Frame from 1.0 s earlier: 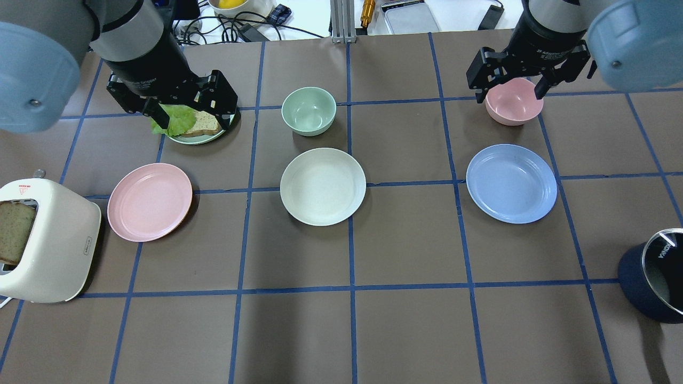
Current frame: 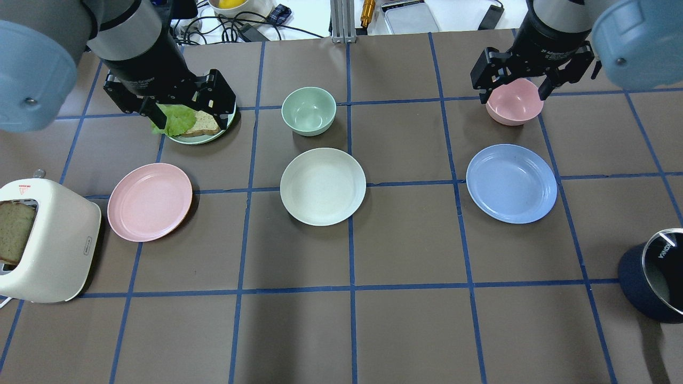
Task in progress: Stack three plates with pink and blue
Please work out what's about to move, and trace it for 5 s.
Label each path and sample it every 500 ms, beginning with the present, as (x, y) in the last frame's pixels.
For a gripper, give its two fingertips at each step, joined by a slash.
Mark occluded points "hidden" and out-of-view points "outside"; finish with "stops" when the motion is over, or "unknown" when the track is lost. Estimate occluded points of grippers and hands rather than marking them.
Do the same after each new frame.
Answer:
pink plate: (149, 202) (149, 202) (149, 202) (149, 202) (151, 202) (153, 202) (156, 202) (183, 180) (249, 169) (294, 174) (315, 186)
blue plate: (511, 183) (511, 183) (511, 183) (511, 183) (511, 183) (512, 183) (512, 182) (516, 170) (527, 147) (532, 135) (529, 126)
robot's left gripper: (168, 125)/(224, 125) (172, 143)/(224, 142) (179, 183)/(222, 181) (177, 202)/(215, 202) (182, 208)/(205, 209) (186, 208)/(198, 209) (195, 201)/(197, 202) (224, 177)/(226, 177) (287, 167)/(288, 167) (346, 175)/(348, 176) (360, 189)/(361, 189)
robot's right gripper: (484, 99)/(538, 97) (520, 99)/(572, 102) (545, 130)/(588, 132) (544, 160)/(581, 163) (539, 176)/(573, 178) (539, 181)/(564, 183) (549, 182)/(551, 182) (556, 169)/(558, 169) (570, 143)/(572, 143) (577, 130)/(579, 130) (581, 123)/(583, 123)

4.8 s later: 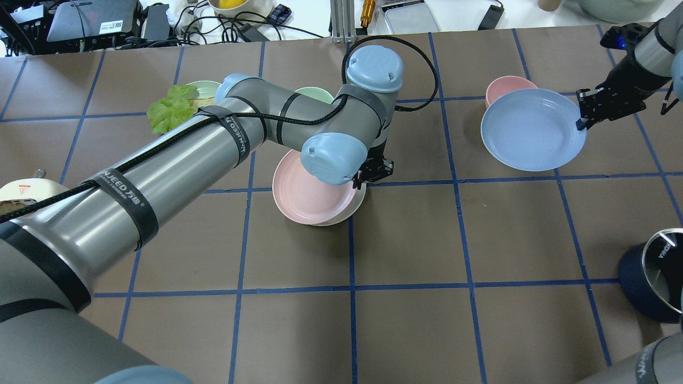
blue plate: (534, 129) (521, 123) (509, 116) (450, 123) (388, 139) (339, 162) (328, 174) (323, 182) stops
robot's left gripper: (355, 184)/(357, 184) (360, 189)/(362, 189) (336, 164)/(369, 168) (274, 138)/(320, 140) (224, 116)/(277, 114) (205, 124)/(259, 121) (203, 126)/(257, 123) (202, 127)/(256, 124) (199, 130)/(254, 127) (199, 130)/(254, 127) (189, 124)/(244, 123)
robot's right gripper: (579, 127)/(581, 128) (575, 119)/(577, 119) (557, 117)/(559, 117) (497, 122)/(499, 123) (427, 144)/(429, 145) (380, 170)/(382, 171) (365, 182)/(366, 182) (364, 182)/(368, 184) (390, 134)/(422, 140) (455, 90)/(502, 93) (472, 93)/(528, 94)

